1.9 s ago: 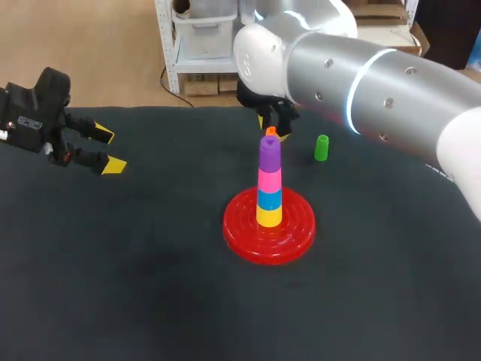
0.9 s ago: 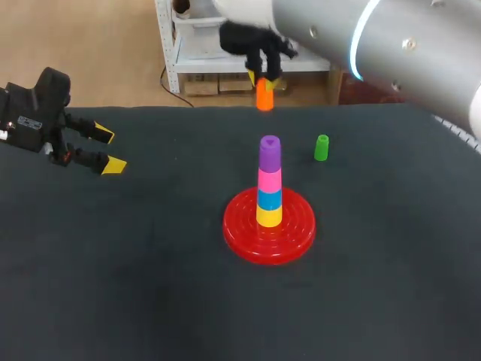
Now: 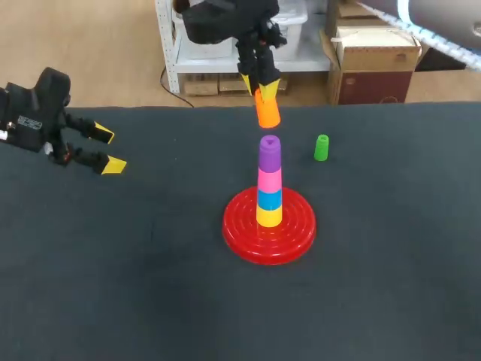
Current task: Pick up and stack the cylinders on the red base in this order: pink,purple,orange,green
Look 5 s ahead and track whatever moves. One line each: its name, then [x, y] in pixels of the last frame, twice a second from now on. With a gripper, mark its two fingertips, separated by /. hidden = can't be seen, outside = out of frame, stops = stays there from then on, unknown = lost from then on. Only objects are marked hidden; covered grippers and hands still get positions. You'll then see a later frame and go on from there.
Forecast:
orange cylinder: [268, 108] [267, 112] [267, 116] [270, 119] [276, 125] [272, 126] [273, 129] [270, 133] stops
robot's right gripper: [266, 98]/[257, 92] [263, 110]/[253, 103] [268, 111]/[259, 102] [273, 115]/[263, 105] [280, 117]/[270, 108] [274, 119]/[264, 110] [274, 123]/[263, 115] [270, 127]/[259, 119] [269, 133]/[258, 125] [283, 102]/[250, 73] [320, 98]/[298, 65]

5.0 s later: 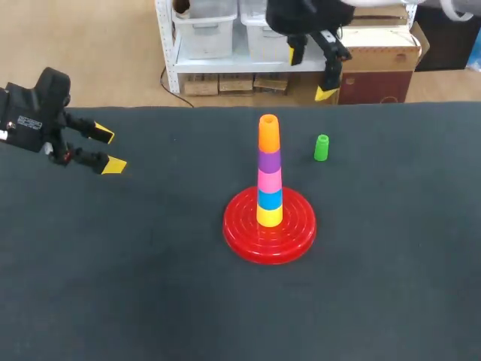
green cylinder: [322, 148] [322, 148] [322, 148] [322, 148] [322, 148] [322, 148] [322, 148] [322, 148] [318, 137] [300, 94] [282, 68]
robot's right gripper: [320, 98]/[298, 65] [334, 120]/[318, 93] [327, 122]/[311, 97] [330, 121]/[313, 96] [331, 127]/[322, 100] [329, 143]/[328, 118] [325, 145]/[324, 121] [324, 144]/[324, 127] [323, 138]/[324, 132] [302, 83]/[299, 77] [280, 57]/[271, 51]

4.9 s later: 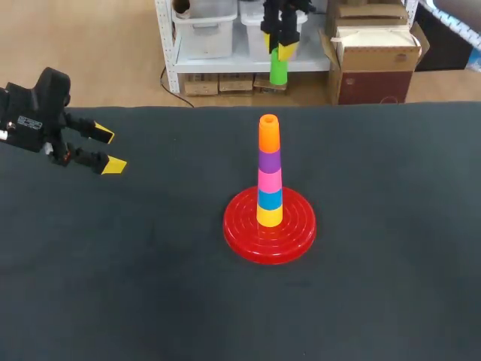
green cylinder: [279, 67] [295, 74] [284, 71] [270, 86] [271, 95] [275, 96] [278, 103] [277, 106] [274, 107] stops
robot's right gripper: [281, 57]/[273, 51] [298, 63]/[289, 58] [286, 58]/[276, 52] [275, 79]/[264, 72] [272, 86]/[261, 78] [282, 87]/[269, 79] [278, 91]/[266, 86] [279, 91]/[267, 85] [276, 97]/[264, 91] stops

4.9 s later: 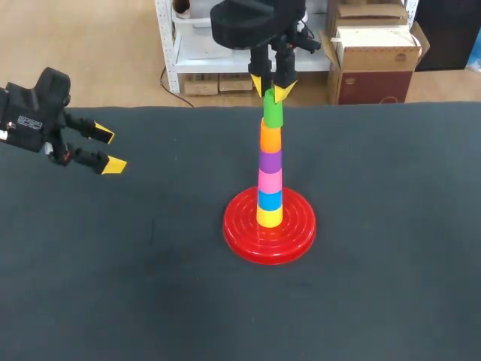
robot's right gripper: [276, 99]/[264, 93] [274, 98]/[262, 92] [275, 104]/[263, 99] [275, 106]/[263, 99] [277, 107]/[266, 98] [280, 103]/[270, 94] [279, 109]/[269, 100] [282, 102]/[273, 92] [287, 112]/[277, 102] [280, 108]/[269, 99] [282, 105]/[269, 99]

